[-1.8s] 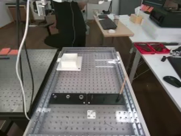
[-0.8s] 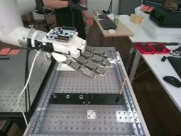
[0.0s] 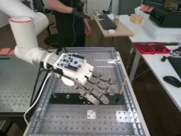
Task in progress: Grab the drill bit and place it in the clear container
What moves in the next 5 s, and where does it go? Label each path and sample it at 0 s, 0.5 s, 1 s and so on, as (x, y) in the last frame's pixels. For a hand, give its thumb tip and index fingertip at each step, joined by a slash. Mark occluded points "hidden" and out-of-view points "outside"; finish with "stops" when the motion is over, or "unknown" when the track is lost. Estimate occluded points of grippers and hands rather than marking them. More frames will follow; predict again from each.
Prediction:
white and grey robot hand: (98, 83)/(116, 84) (103, 87)/(111, 87) (106, 90)/(112, 88) (106, 92)/(112, 89) (106, 93)/(112, 91) (105, 94)/(110, 93) (104, 95)/(107, 94) (104, 95)/(105, 95) (104, 95)/(105, 96) (104, 95)/(105, 96) (105, 90)/(106, 90)
human hand in black glove on the left: (87, 16)/(90, 18) (89, 18)/(93, 20) (89, 19)/(93, 20) (89, 20)/(92, 21) (89, 21)/(92, 21) (90, 21)/(92, 22) (90, 22)/(93, 22) (90, 22)/(93, 23) (90, 22)/(93, 23) (90, 22)/(93, 23) (92, 18)/(94, 18)

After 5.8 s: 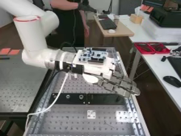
thin dark drill bit: hidden (104, 54) (102, 49) (101, 48) (102, 51) (104, 57) (105, 59) (105, 63) stops
white and grey robot hand: (106, 81)/(108, 82) (103, 59)/(105, 59) (100, 46)/(103, 45) (99, 46)/(102, 45) (101, 48)/(103, 47) (102, 55)/(105, 55) (103, 56)/(106, 56) (104, 55)/(112, 53) (104, 55)/(114, 53) (104, 54)/(115, 53) (103, 51)/(115, 47)
human hand in black glove on the left: (94, 11)/(97, 12) (92, 6)/(96, 6) (92, 5)/(95, 4) (92, 7)/(96, 7) (94, 10)/(97, 11) (94, 14)/(97, 15) (94, 13)/(98, 14) (94, 12)/(98, 14) (94, 12)/(98, 14) (94, 11)/(98, 13) (93, 8)/(97, 9)

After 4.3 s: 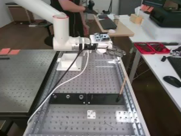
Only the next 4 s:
white and grey robot hand: (104, 55)/(114, 53) (104, 54)/(115, 53) (103, 45)/(116, 38) (101, 38)/(115, 27) (100, 34)/(116, 21) (99, 32)/(117, 18) (99, 32)/(116, 19) (99, 32)/(114, 20) (99, 32)/(113, 21)
human hand in black glove on the left: (94, 12)/(98, 14) (94, 10)/(98, 12) (92, 3)/(95, 4) outside outside outside outside outside outside

